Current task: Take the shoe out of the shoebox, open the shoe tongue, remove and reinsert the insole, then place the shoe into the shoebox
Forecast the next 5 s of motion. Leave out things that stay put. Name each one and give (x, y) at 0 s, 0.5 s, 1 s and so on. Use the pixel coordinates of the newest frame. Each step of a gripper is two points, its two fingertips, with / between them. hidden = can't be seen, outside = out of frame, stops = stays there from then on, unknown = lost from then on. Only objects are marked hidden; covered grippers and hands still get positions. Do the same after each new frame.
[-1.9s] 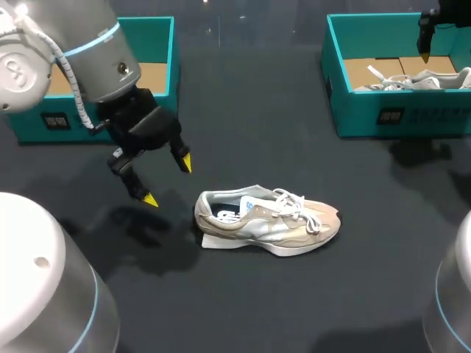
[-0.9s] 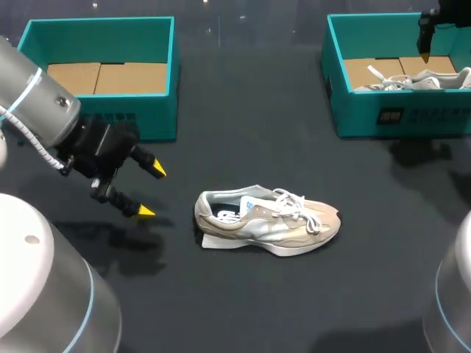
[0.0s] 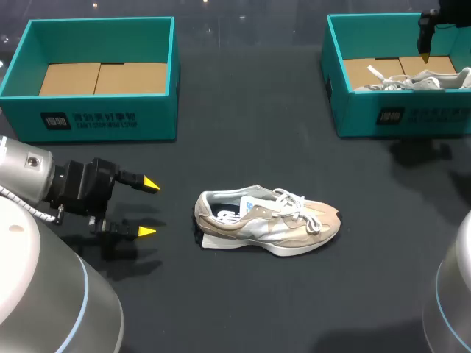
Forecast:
robot's left gripper: (156, 194)/(153, 232) (159, 199)/(156, 236) (170, 202)/(169, 237) (175, 201)/(173, 236) (182, 201)/(180, 236) (190, 201)/(187, 235) (198, 206)/(194, 239) (205, 205)/(201, 238) (209, 208)/(207, 240) (215, 207)/(213, 239) (222, 208)/(220, 239)

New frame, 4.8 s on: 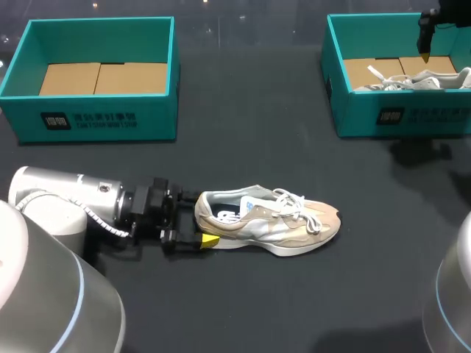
robot's right gripper: (426, 62)/(469, 56) (426, 62)/(469, 56) (426, 62)/(469, 56) (426, 62)/(469, 56) (415, 64)/(458, 60) (358, 87)/(403, 85) (322, 109)/(367, 108) (308, 126)/(353, 124) (275, 166)/(320, 163) (270, 174)/(315, 171) (243, 201)/(288, 196)

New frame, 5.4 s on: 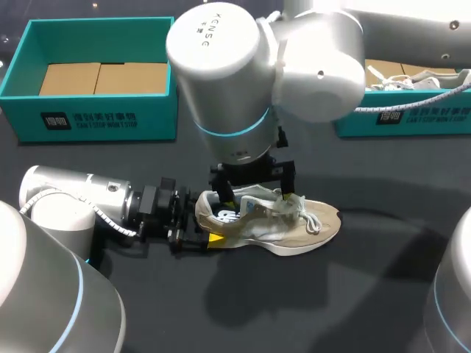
robot's right gripper: (236, 205)/(280, 198) (228, 207)/(270, 200) (231, 213)/(271, 202) (235, 213)/(273, 200) (243, 216)/(280, 203) (251, 212)/(290, 201) (255, 206)/(296, 198) (254, 210)/(282, 204) (260, 207)/(267, 205) (277, 203)/(279, 203) (288, 204)/(290, 204)

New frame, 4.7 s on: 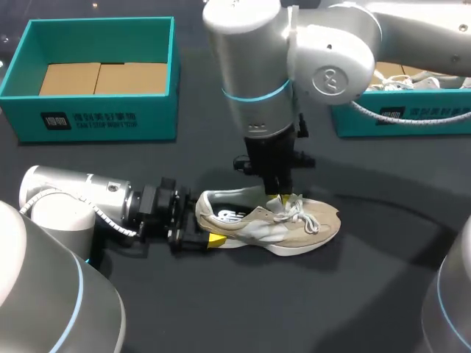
robot's right gripper: (280, 203)/(282, 203) (288, 202)/(289, 202) (305, 208)/(306, 208) (307, 208)/(309, 209) (316, 214)/(318, 214) (314, 211)/(346, 214) (299, 191)/(343, 190) (280, 180)/(315, 168) (261, 175)/(263, 173) (260, 173)/(260, 173) (240, 182)/(240, 182)

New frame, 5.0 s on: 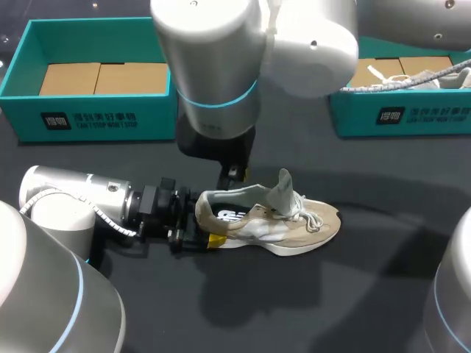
robot's right gripper: (240, 182)/(240, 182) (230, 187)/(230, 187) (220, 200)/(220, 200) (220, 203)/(220, 203) (225, 206)/(225, 206) (230, 211)/(230, 211) (235, 211)/(235, 210) (243, 213)/(243, 213) (257, 213)/(258, 211) (260, 221)/(263, 208) (259, 226)/(261, 217)

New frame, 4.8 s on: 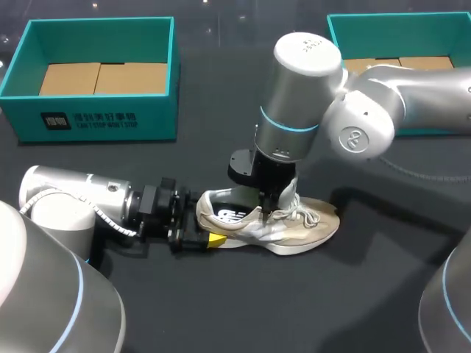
black insole with white logo: (268, 221) (268, 222) (268, 223) (269, 219) (263, 212) (250, 207) (245, 205) stops
robot's right gripper: (259, 227)/(261, 215) (261, 227)/(261, 226) (260, 226)/(260, 225) (267, 215)/(267, 214) (263, 205)/(262, 203) (245, 200)/(244, 198) (247, 206)/(243, 188) (241, 202)/(239, 185) (238, 205)/(237, 190) (230, 206)/(230, 194) (227, 206)/(227, 203)

